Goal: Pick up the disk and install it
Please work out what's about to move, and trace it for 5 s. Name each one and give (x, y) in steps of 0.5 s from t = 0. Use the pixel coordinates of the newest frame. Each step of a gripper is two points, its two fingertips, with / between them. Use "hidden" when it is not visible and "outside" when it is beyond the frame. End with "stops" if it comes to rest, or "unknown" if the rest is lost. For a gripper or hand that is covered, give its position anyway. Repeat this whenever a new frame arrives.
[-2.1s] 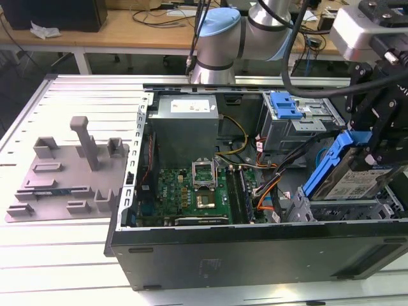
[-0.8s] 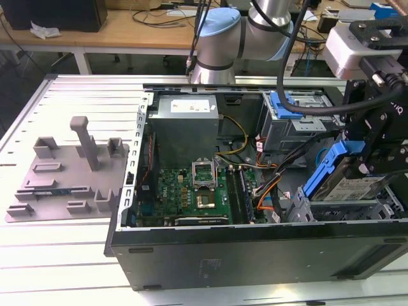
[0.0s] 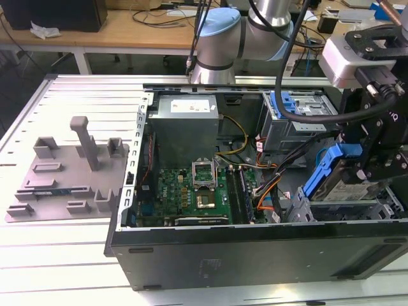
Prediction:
hard disk in blue caddy: (351, 177) (350, 178) (349, 179) (345, 184) (330, 204) stops
gripper: (345, 155)/(354, 172) (343, 153)/(354, 174) (341, 153)/(352, 174) (340, 152)/(352, 175) (339, 149)/(354, 177) (338, 149)/(353, 178) (338, 149)/(353, 178) (338, 149)/(353, 178) (336, 146)/(351, 174) (326, 131)/(340, 156) (324, 131)/(339, 152)

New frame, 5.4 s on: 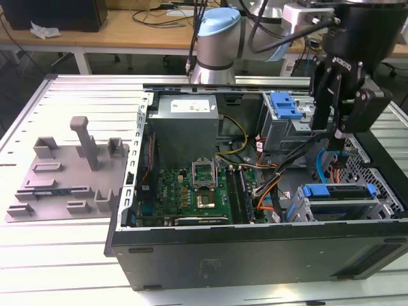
gripper: (321, 126)/(336, 145) (318, 120)/(332, 135) (319, 118)/(331, 129) (329, 119)/(338, 127) (339, 117)/(348, 125) (355, 117)/(365, 125) (366, 120)/(377, 127) (367, 121)/(378, 128) (366, 121)/(376, 128) (361, 122)/(370, 128) (358, 123)/(366, 130)

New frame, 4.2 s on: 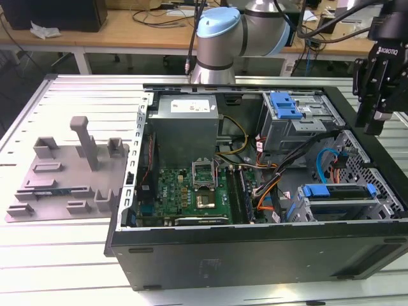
gripper: (365, 121)/(375, 128) (360, 122)/(369, 128) (356, 125)/(364, 131) (356, 128)/(363, 134) (353, 128)/(359, 133) (351, 133)/(358, 138) (351, 136)/(358, 141) (350, 138)/(357, 143) (351, 139)/(356, 143) stops

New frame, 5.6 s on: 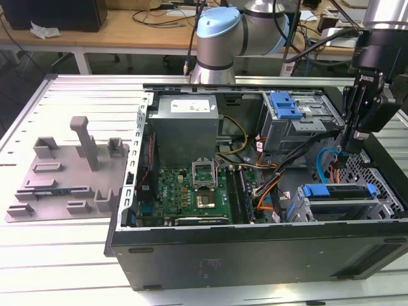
gripper: (351, 143)/(356, 147) (352, 144)/(357, 148) (351, 146)/(355, 149) (351, 147)/(353, 148) (351, 147)/(353, 148) (353, 151)/(355, 152) (356, 150)/(358, 152) (358, 153)/(360, 154) (359, 154)/(361, 156) stops

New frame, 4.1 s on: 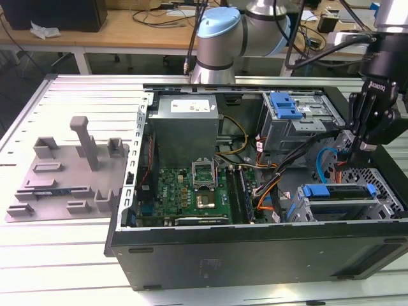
SATA power cable with black plug: (343, 168) (343, 169) (344, 170) (344, 170) (345, 171) (346, 172) stops
gripper: (359, 155)/(361, 157) (360, 157)/(362, 159) (359, 157)/(361, 159) (359, 158)/(361, 160) (362, 159)/(364, 162) (362, 162)/(364, 165) (364, 162)/(366, 165) (365, 162)/(367, 165) (366, 167)/(369, 170) stops

